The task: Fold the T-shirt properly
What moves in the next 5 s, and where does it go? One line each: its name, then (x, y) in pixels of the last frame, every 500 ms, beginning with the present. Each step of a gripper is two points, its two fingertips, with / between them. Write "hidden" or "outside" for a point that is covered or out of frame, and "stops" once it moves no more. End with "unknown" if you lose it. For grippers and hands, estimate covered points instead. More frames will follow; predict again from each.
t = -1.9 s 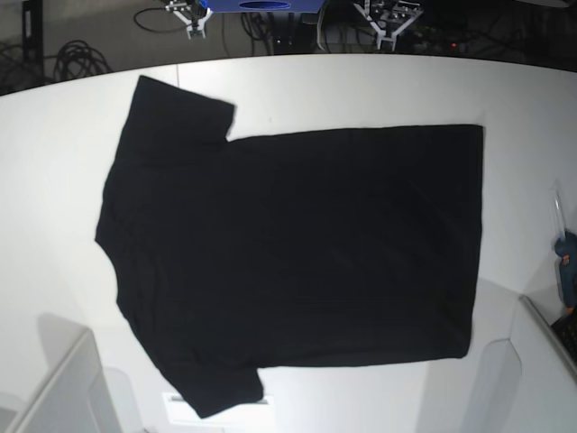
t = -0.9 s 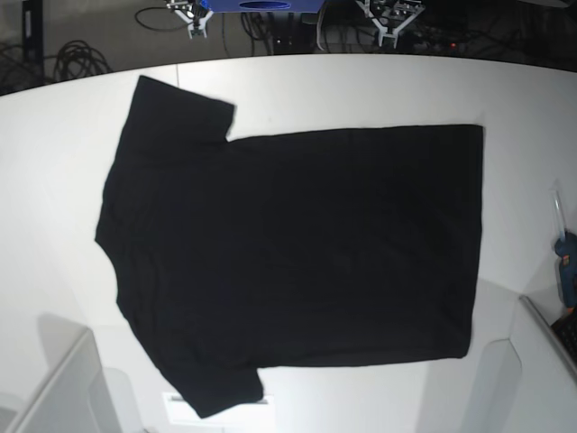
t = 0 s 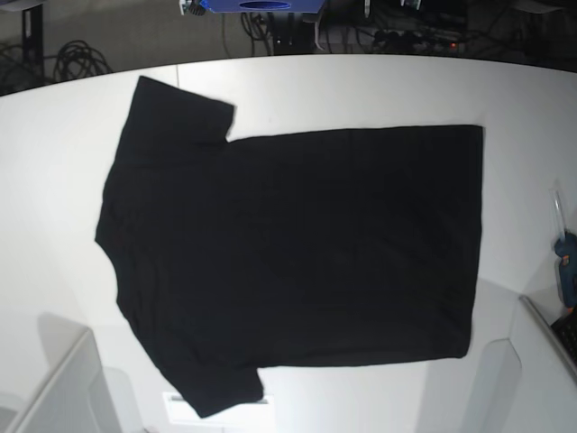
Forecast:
robot's left gripper: outside outside outside (432, 1)/(432, 1) (414, 46)/(413, 46) (435, 104)/(435, 104) (478, 130)/(477, 130) (498, 130)/(473, 132) (505, 122)/(475, 127) (491, 126)/(465, 136) (479, 143)/(456, 154)
robot's right gripper: outside outside outside outside (157, 24)/(157, 24) (105, 96)/(105, 96) (115, 145)/(99, 135) (132, 140)/(115, 127) (148, 137)/(129, 126) stops

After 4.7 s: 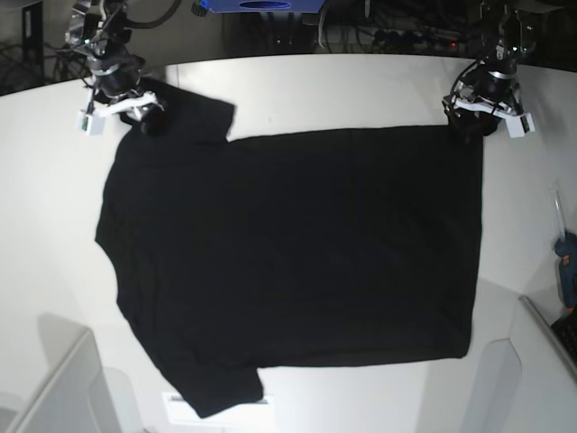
black T-shirt: (275, 245) (275, 245) (274, 238) (273, 230) (276, 226) (280, 223) (283, 220) (286, 228) (290, 237) (292, 244) (294, 250)
robot's left gripper: (482, 134)/(457, 145) (472, 146)/(465, 149) (467, 144)/(466, 145) (463, 125)/(462, 125) (484, 106)/(483, 106) (481, 120)/(480, 120) (485, 146)/(484, 147) (484, 163)/(483, 164) (489, 172)/(488, 173) (492, 180)/(491, 180) (493, 184)/(492, 185)
robot's right gripper: (150, 136)/(132, 125) (149, 135)/(133, 125) (143, 130)/(142, 129) (137, 104)/(137, 104) (140, 87)/(140, 87) (141, 110)/(141, 110) (142, 141)/(141, 141) (145, 177)/(145, 177) (150, 198)/(149, 198) (148, 218)/(147, 218) (148, 231)/(148, 231)

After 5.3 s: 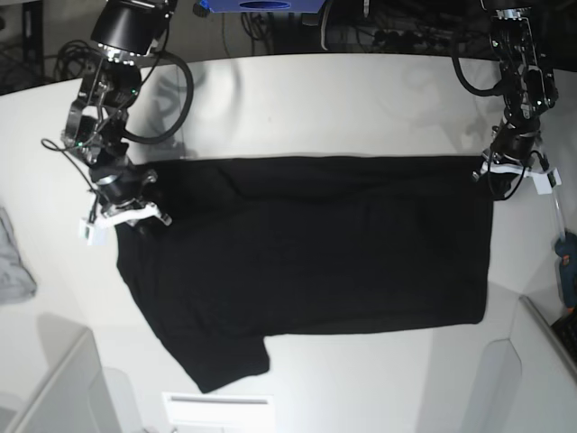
black T-shirt: (295, 252) (295, 254) (296, 255) (296, 256) (295, 256) (294, 255) (294, 255) (294, 255) (294, 255) (294, 244) (290, 221)
robot's left gripper: (495, 196)/(494, 197) (488, 215)/(488, 216) (489, 211)/(488, 211) (490, 213)/(485, 216) (536, 193)/(507, 217) (509, 156)/(483, 178) (510, 166)/(486, 190) (490, 184)/(477, 196) (474, 190)/(472, 191) (481, 179)/(480, 181) (479, 158)/(477, 159)
robot's right gripper: (151, 238)/(150, 237) (154, 247)/(153, 247) (153, 260)/(153, 259) (159, 260)/(147, 249) (111, 240)/(99, 227) (111, 186)/(100, 165) (115, 195)/(106, 174) (110, 204)/(102, 182) (104, 194)/(101, 188) (100, 184)/(99, 183) (95, 157)/(94, 156)

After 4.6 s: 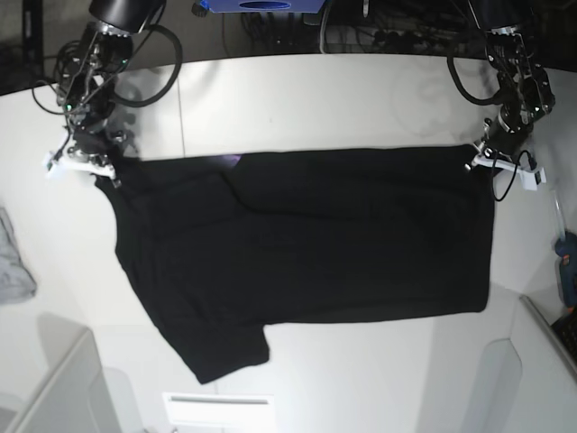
black T-shirt: (294, 242) (289, 216) (287, 190) (289, 179) (292, 168) stops
robot's left gripper: (481, 176)/(479, 178) (478, 150)/(476, 151) (476, 124)/(474, 125) (477, 107)/(475, 108) (485, 100)/(483, 101) (485, 100)/(483, 101) (507, 93)/(476, 106) (558, 104)/(527, 121) (534, 142)/(534, 142) (539, 151)/(539, 151) (545, 146)/(540, 148)
robot's right gripper: (100, 181)/(99, 179) (93, 152)/(93, 150) (92, 118)/(91, 117) (98, 97)/(97, 96) (97, 96)/(96, 94) (93, 104)/(92, 102) (96, 111)/(86, 95) (73, 121)/(61, 105) (92, 198)/(76, 185) (122, 265)/(105, 253) (149, 301)/(127, 288)

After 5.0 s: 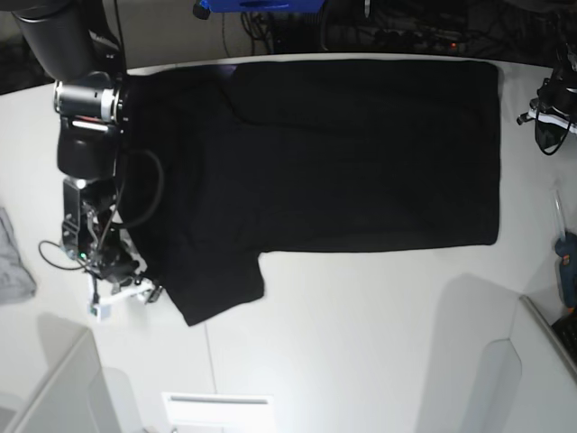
black T-shirt: (294, 165) (294, 165) (294, 165) (294, 165) (294, 165) (294, 165) (294, 165) (292, 165) (289, 159) (287, 149) (287, 135)
robot's left gripper: (545, 146)/(540, 148) (548, 149)/(539, 152) (554, 172)/(536, 180) (529, 225)/(500, 235) (501, 241)/(473, 251) (501, 242)/(477, 251) (481, 245)/(480, 245) (477, 238)/(475, 239) (489, 228)/(487, 228) (499, 208)/(497, 208) (503, 185)/(502, 185)
robot's right gripper: (149, 301)/(127, 288) (177, 294)/(152, 287) (164, 288)/(164, 288) (164, 288)/(163, 287) (165, 288)/(164, 288) (162, 287)/(162, 287) (166, 290)/(165, 290) (165, 297)/(164, 297) (137, 285)/(137, 285) (117, 261)/(116, 261) (102, 227)/(101, 227)

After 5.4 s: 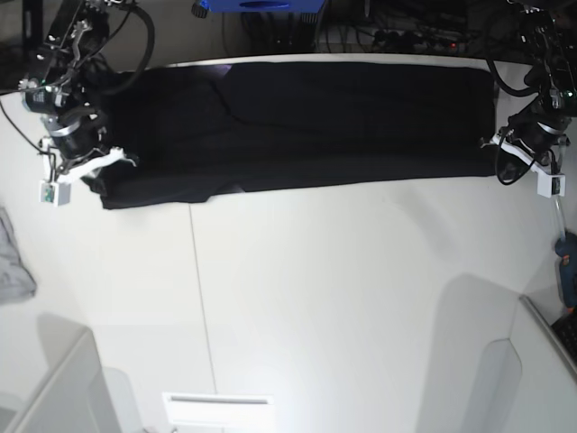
black T-shirt: (287, 127) (289, 124) (290, 122) (292, 119) (293, 118) (293, 118) (293, 123) (293, 130) (293, 145) (292, 162) (292, 163)
robot's left gripper: (501, 178)/(500, 179) (501, 179)/(500, 179) (497, 169)/(496, 169) (508, 148)/(506, 148) (500, 139)/(498, 139) (500, 133)/(485, 132) (514, 141)/(508, 141) (479, 126)/(478, 126) (484, 154)/(484, 154) (474, 177)/(474, 177) (523, 188)/(523, 188)
robot's right gripper: (102, 198)/(101, 198) (95, 166)/(94, 165) (97, 144)/(96, 144) (108, 122)/(107, 122) (110, 118)/(109, 118) (114, 120)/(100, 113) (110, 142)/(103, 141) (122, 139)/(121, 139) (119, 168)/(119, 168) (113, 193)/(112, 193) (112, 210)/(112, 210)

